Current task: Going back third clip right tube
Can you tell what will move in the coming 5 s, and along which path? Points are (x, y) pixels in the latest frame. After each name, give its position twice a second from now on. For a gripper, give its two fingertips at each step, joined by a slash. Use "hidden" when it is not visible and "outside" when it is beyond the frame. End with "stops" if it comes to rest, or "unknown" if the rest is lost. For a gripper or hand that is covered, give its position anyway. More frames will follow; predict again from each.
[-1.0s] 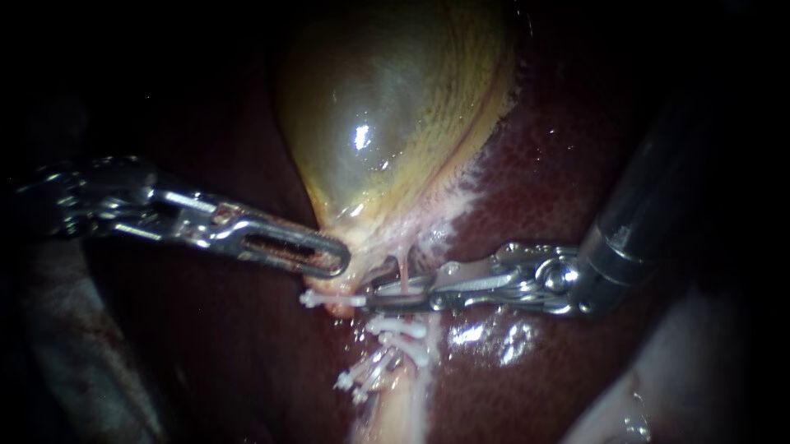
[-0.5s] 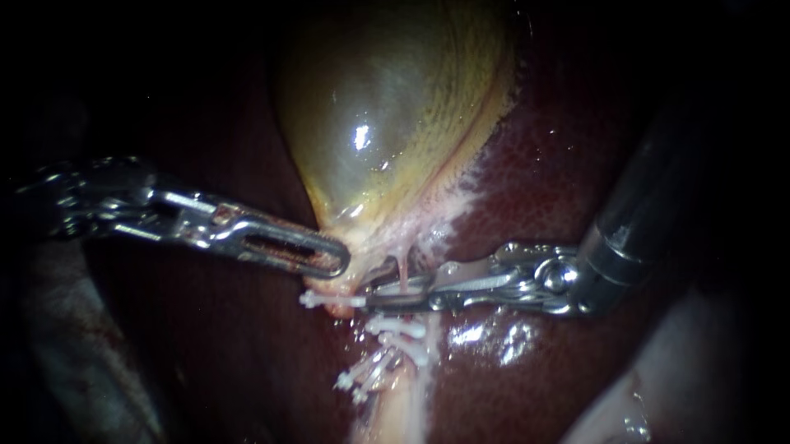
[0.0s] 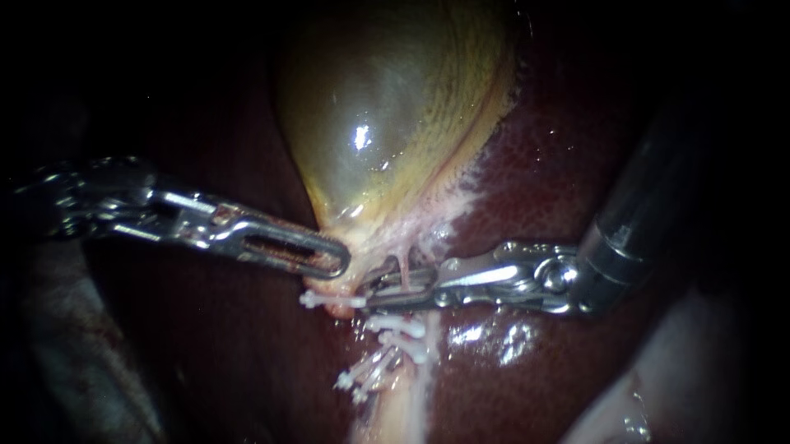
right gripper: (370, 290)/(365, 308) (374, 276)/(368, 317) (378, 275)/(370, 319) (386, 273)/(375, 322) (375, 266)/(364, 319) (371, 265)/(357, 319) (383, 269)/(370, 323) (382, 273)/(367, 326) (383, 276)/(366, 328) (390, 275)/(372, 327) (399, 271)/(381, 327)

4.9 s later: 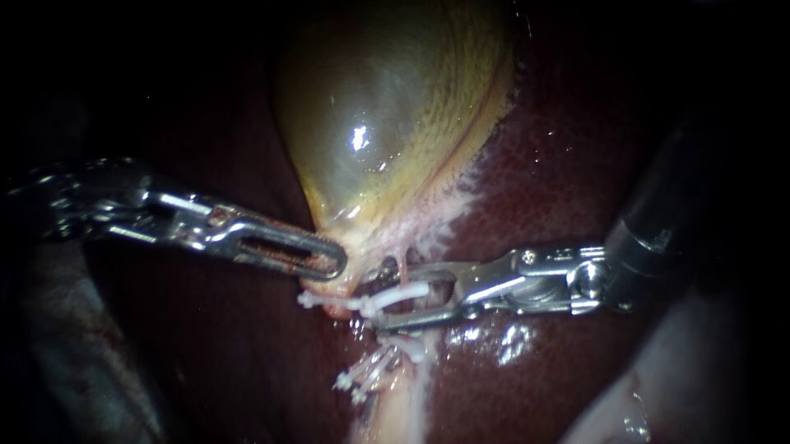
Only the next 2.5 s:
white surgical clip: (393, 297) (389, 292) (389, 291) (389, 290) (407, 283) (426, 276)
yellow-green gallbladder: (386, 117) (386, 117) (386, 117) (386, 117) (396, 112) (406, 106)
left gripper: (346, 259)/(342, 269) (346, 259)/(342, 269) (344, 259)/(341, 269) (347, 257)/(343, 266) (372, 249)/(367, 260) (396, 242)/(391, 253)
right gripper: (396, 273)/(377, 329) (409, 263)/(399, 318) (438, 249)/(438, 310) (488, 216)/(485, 280) (489, 219)/(486, 282) (491, 222)/(486, 284)

